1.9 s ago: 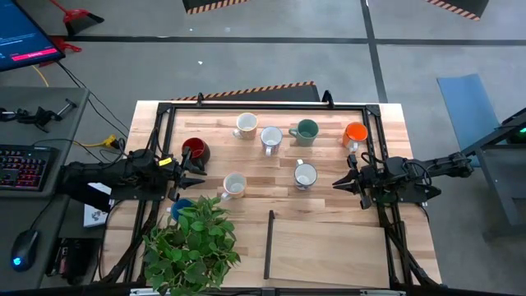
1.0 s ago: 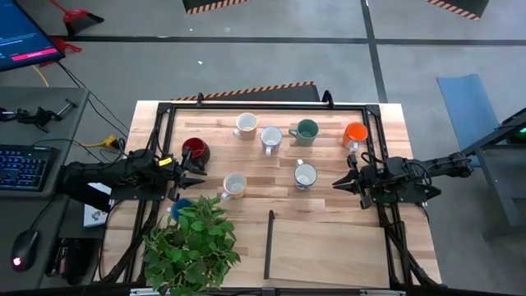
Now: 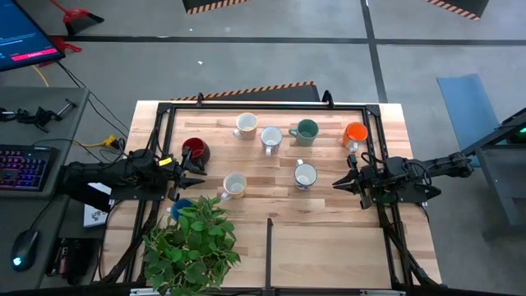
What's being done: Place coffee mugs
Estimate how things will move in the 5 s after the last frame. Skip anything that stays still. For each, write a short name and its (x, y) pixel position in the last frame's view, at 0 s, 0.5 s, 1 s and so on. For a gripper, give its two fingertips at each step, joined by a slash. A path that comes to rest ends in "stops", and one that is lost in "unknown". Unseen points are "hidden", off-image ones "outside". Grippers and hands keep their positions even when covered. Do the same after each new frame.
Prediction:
robot's left gripper: (207, 176)/(205, 181) (207, 176)/(205, 181) (207, 176)/(205, 181) (207, 176)/(205, 181) (199, 165)/(198, 171) (196, 155)/(195, 161) (199, 142)/(199, 148) (199, 126)/(201, 130) (188, 119)/(192, 125) (211, 120)/(215, 128) (247, 125)/(249, 133)
robot's right gripper: (333, 187)/(332, 185) (333, 187)/(332, 185) (333, 186)/(332, 185) (333, 186)/(332, 185) (335, 175)/(334, 174) (348, 166)/(348, 165) stops

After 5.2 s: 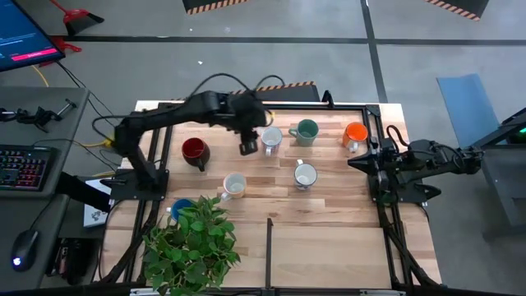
robot's left gripper: (257, 128)/(258, 136) (269, 138)/(271, 145) (274, 141)/(276, 148) (274, 141)/(276, 148) (275, 140)/(277, 147) (277, 144)/(278, 151) (277, 146)/(277, 147) (287, 135)/(287, 136) (290, 169)/(290, 169) (277, 185)/(277, 185) (272, 192)/(272, 192)

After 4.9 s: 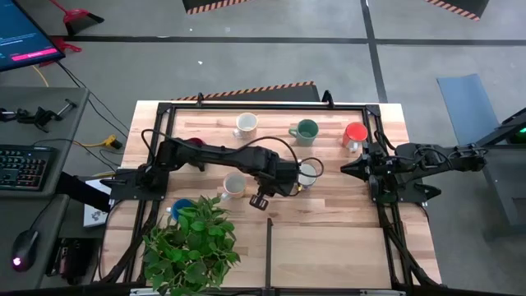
robot's left gripper: (273, 191)/(273, 191) (272, 198)/(272, 198) (272, 197)/(271, 198) (273, 193)/(271, 196) (272, 189)/(270, 196) (273, 165)/(271, 174) (241, 149)/(241, 159) (232, 150)/(233, 159) (237, 156)/(238, 164) stops
robot's right gripper: (340, 170)/(339, 169) (340, 170)/(339, 169) (340, 170)/(339, 169) (340, 172)/(340, 171) (340, 173)/(340, 172) (337, 170)/(337, 169) (323, 155)/(323, 154) (312, 153)/(313, 150) (308, 167)/(309, 159) (304, 171)/(305, 164) (305, 172)/(306, 168)

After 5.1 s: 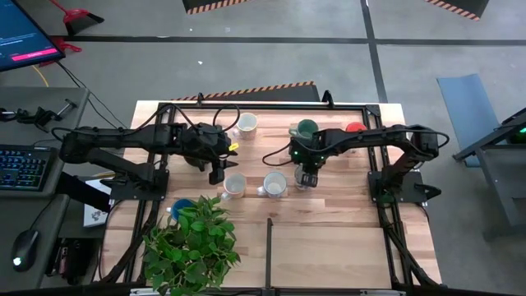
white mug with dark rim: (305, 175) (315, 170) (347, 193) (360, 213) (367, 232) (372, 235) (375, 237) stops
robot's left gripper: (237, 155)/(238, 164) (237, 152)/(238, 160) (237, 151)/(238, 160) (239, 149)/(240, 158) (240, 148)/(241, 157) (241, 148)/(242, 157) stops
robot's right gripper: (306, 171)/(306, 170) (317, 163)/(317, 163) (354, 183)/(354, 183) (361, 211)/(361, 211) (371, 223)/(371, 223) (375, 228)/(375, 228) (378, 228)/(378, 228) (379, 229)/(380, 226) (379, 229)/(381, 225) (364, 211)/(365, 207) (354, 146)/(356, 142)

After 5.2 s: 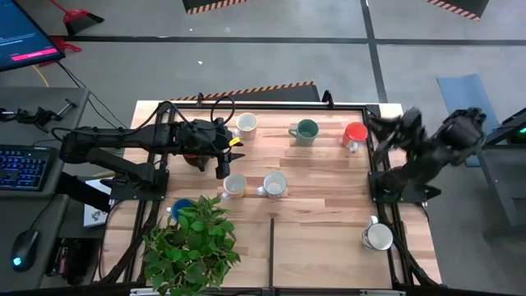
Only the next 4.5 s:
cream mug with white interior: (246, 127) (246, 127) (246, 127) (246, 127) (246, 127) (246, 127) (246, 127) (246, 127) (256, 129) (266, 131)
robot's left gripper: (243, 145)/(245, 154) (247, 124)/(251, 131) (247, 119)/(251, 125) (249, 128)/(252, 135) (248, 126)/(252, 132) (246, 128)/(249, 134) (245, 126)/(248, 133) (247, 130)/(248, 133) (250, 130)/(250, 130) (268, 135)/(268, 135)
robot's right gripper: (366, 121)/(369, 118) (369, 118)/(372, 115) (355, 135)/(358, 133) (350, 140)/(353, 137) (350, 140)/(353, 137) stops

